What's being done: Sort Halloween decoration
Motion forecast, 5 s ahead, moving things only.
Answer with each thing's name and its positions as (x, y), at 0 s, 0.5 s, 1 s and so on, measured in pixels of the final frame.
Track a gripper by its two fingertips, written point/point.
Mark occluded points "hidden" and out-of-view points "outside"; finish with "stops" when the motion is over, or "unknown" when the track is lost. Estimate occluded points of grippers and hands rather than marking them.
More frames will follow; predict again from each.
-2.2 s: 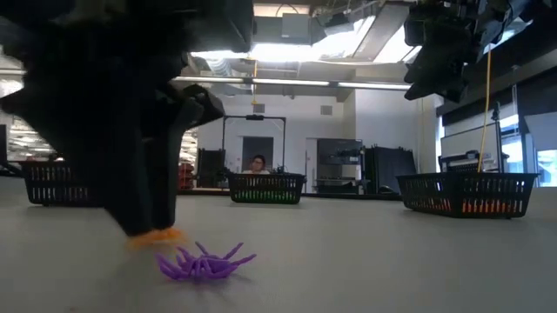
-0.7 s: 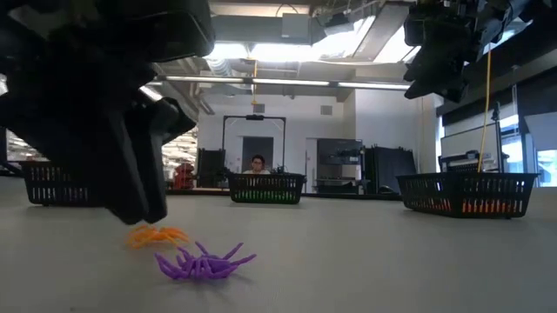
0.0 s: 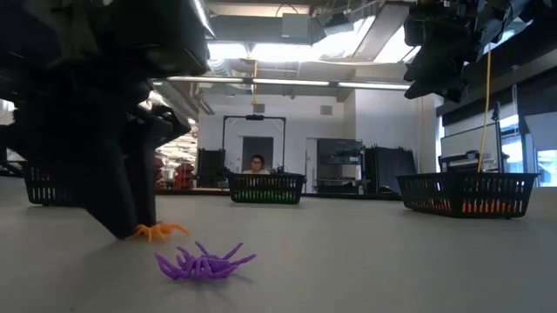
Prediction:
orange toy spider: (159, 231) (166, 226) (199, 119) (243, 59) (231, 107) (205, 177) (187, 211) (187, 211) (187, 211) (196, 209) (251, 118)
purple toy spider: (205, 264) (205, 264) (205, 264) (205, 264) (205, 264) (205, 264) (205, 264) (205, 264) (205, 264) (222, 264) (222, 264)
robot's left gripper: (150, 233)/(135, 237) (146, 235)/(146, 235) (181, 127)/(181, 127) (235, 60)/(235, 60) (259, 44)/(259, 44) (254, 48)/(254, 48) (207, 111)/(207, 111) (176, 188)/(173, 185) (180, 215)/(176, 214) (183, 218)/(183, 218) (234, 135)/(234, 135)
robot's right gripper: (405, 81)/(406, 97) (403, 79)/(404, 95) (386, 63)/(388, 80) outside/(330, 27) outside/(277, 24) (274, 18)/(279, 49) (277, 19)/(281, 50) outside/(300, 15) outside/(306, 25) outside/(306, 26) (306, 35)/(312, 63)

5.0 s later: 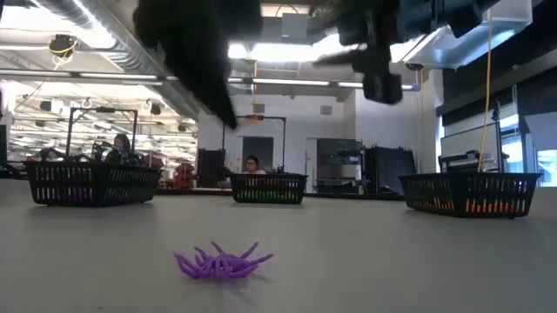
orange toy spider: (251, 118) (289, 37) (286, 37) (285, 41) (282, 45) (284, 50) (319, 62) (418, 104) (483, 164) (481, 206) (481, 206)
robot's left gripper: (234, 135)/(234, 135) (281, 53)/(281, 53) (280, 53)/(280, 53) (278, 59)/(278, 59) (277, 60)/(277, 60) (276, 60)/(276, 60) (260, 60)/(260, 57) (265, 38)/(266, 29) (287, 24)/(286, 3) (257, 73)/(243, 49) (211, 208)/(171, 202)
robot's right gripper: (306, 35)/(312, 63) (296, 28)/(302, 56) (294, 16)/(303, 62) (285, 13)/(294, 59) (272, 32)/(284, 71) (278, 47)/(280, 55) (286, 47)/(287, 50) (435, 95)/(436, 96) (479, 139)/(485, 147) (453, 129)/(465, 143) (451, 127)/(462, 141)

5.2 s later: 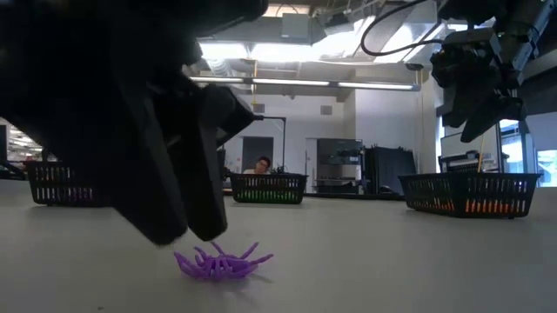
purple toy spider: (222, 264) (223, 261) (224, 257) (228, 258) (233, 259) (266, 252) (221, 185) (231, 230) (230, 231) (229, 232) (226, 228)
robot's left gripper: (213, 238)/(176, 240) (247, 240)/(230, 247) (219, 233)/(200, 238) (201, 217)/(169, 217) (227, 258)/(207, 265) (229, 257)/(229, 257) (233, 174)/(233, 174) (216, 69)/(216, 69) (248, 170)/(238, 162) (229, 249)/(216, 250) (217, 245)/(209, 246)

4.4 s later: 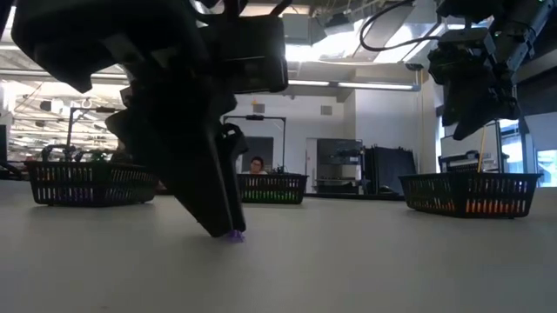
purple toy spider: (229, 232) (228, 230) (220, 218) (174, 210) (128, 203) (82, 195) stops
robot's left gripper: (228, 247)/(214, 246) (220, 247)/(211, 249) (206, 239)/(205, 239) (205, 121)/(205, 121) (129, 102)/(129, 101) (129, 92)/(131, 87) outside outside (148, 1)/(148, 1) (153, 35)/(153, 35) (156, 56)/(156, 56)
robot's right gripper: (443, 125)/(454, 139) (445, 126)/(455, 139) (445, 126)/(455, 140) (443, 126)/(453, 139) (435, 121)/(445, 135) (419, 104)/(428, 122) outside/(385, 6) outside (437, 46)/(437, 46) (430, 109)/(430, 109) (431, 110)/(431, 110)

